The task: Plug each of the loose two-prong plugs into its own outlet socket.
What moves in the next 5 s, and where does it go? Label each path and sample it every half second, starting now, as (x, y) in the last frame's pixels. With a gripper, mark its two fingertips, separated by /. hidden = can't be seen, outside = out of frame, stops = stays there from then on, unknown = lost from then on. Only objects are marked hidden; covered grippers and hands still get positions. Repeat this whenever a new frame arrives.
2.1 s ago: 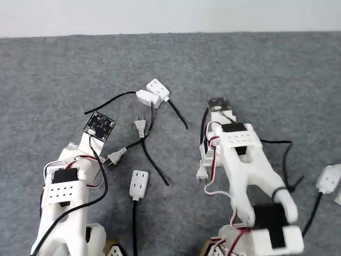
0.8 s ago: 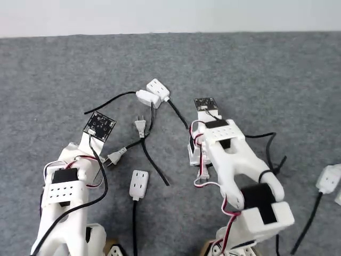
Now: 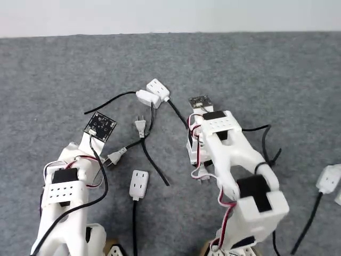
left gripper: (87, 172)/(94, 175) (88, 163)/(96, 167) (90, 171)/(97, 176) (87, 172)/(94, 177) (80, 167)/(88, 170) stops
right gripper: (198, 172)/(208, 170) (170, 168)/(178, 164) (153, 172)/(161, 167) (144, 175)/(152, 171) (145, 176)/(153, 173) (144, 176)/(153, 173) (148, 182)/(156, 179) (155, 192)/(163, 187) (148, 191)/(156, 187) (141, 189)/(150, 185) (136, 184)/(145, 182)

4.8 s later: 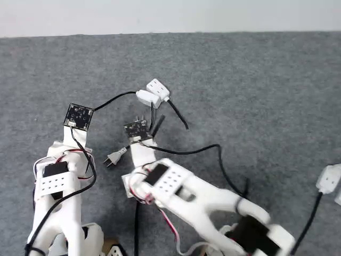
right gripper: (137, 186)/(146, 183) (134, 182)/(143, 179) (174, 165)/(183, 162) (266, 166)/(275, 169) (292, 166)/(300, 170) (306, 164)/(314, 167) (272, 152)/(283, 154) (218, 129)/(231, 126) (157, 110)/(170, 100) (145, 107)/(155, 96) (147, 108)/(156, 97)

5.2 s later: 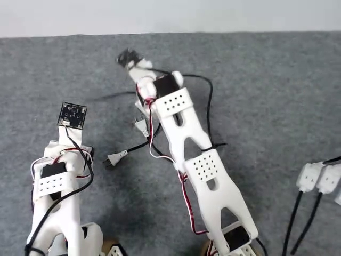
right gripper: (148, 108)/(157, 99) (150, 118)/(161, 112) (151, 165)/(161, 158) (148, 169)/(158, 162) (144, 172)/(154, 164) (153, 169)/(163, 161) (163, 165)/(173, 158) (170, 165)/(180, 157) (172, 160)/(185, 152) (174, 156)/(189, 149) (173, 161)/(187, 153)

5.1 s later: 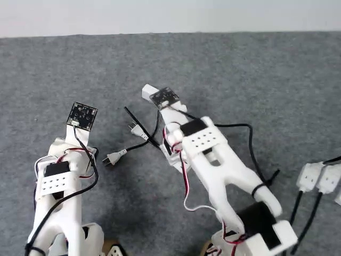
white outlet socket: (178, 159) (179, 160) (179, 161) hidden hidden hidden hidden (140, 186) (137, 199) stops
right gripper: (173, 162)/(186, 154) (174, 166)/(186, 155) (171, 169)/(182, 158) (155, 179)/(165, 169) (131, 202)/(140, 192) (129, 203)/(139, 193) (140, 189)/(151, 180) (149, 175)/(162, 167) (136, 187)/(149, 177) (143, 187)/(155, 178) (159, 175)/(170, 167)

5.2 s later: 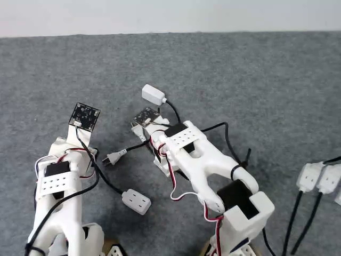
white two-prong plug: (138, 131) (176, 167) (214, 203) (220, 173) (223, 169) stops
left gripper: (79, 167)/(88, 170) (79, 167)/(88, 170) (79, 167)/(88, 170) (79, 167)/(88, 170) (79, 167)/(88, 170) (79, 167)/(88, 170) (79, 167)/(88, 170) (79, 167)/(88, 170) (79, 167)/(88, 170) (93, 172)/(97, 182) (113, 178)/(111, 194)
right gripper: (166, 170)/(175, 162) (196, 174)/(203, 169) (226, 179)/(231, 175) (242, 142)/(247, 139) (247, 113)/(255, 112) (237, 124)/(250, 126) (225, 150)/(238, 153) (220, 164)/(232, 169) (220, 166)/(230, 170) stops

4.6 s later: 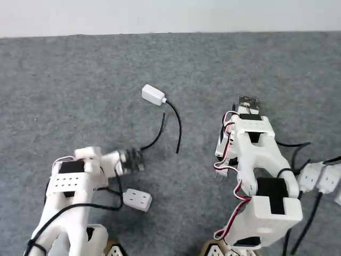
white outlet socket: (137, 199) (137, 199) (137, 199) (136, 197) (135, 196) hidden hidden hidden hidden (134, 174) (135, 164)
left gripper: (96, 173)/(99, 186) (117, 179)/(114, 196) (135, 185)/(128, 205) (134, 187)/(129, 205) (133, 188)/(130, 206) (132, 185)/(131, 203) (131, 182)/(132, 199) (129, 178)/(133, 194) (130, 170)/(134, 186) (130, 166)/(141, 175) (129, 159)/(144, 163)

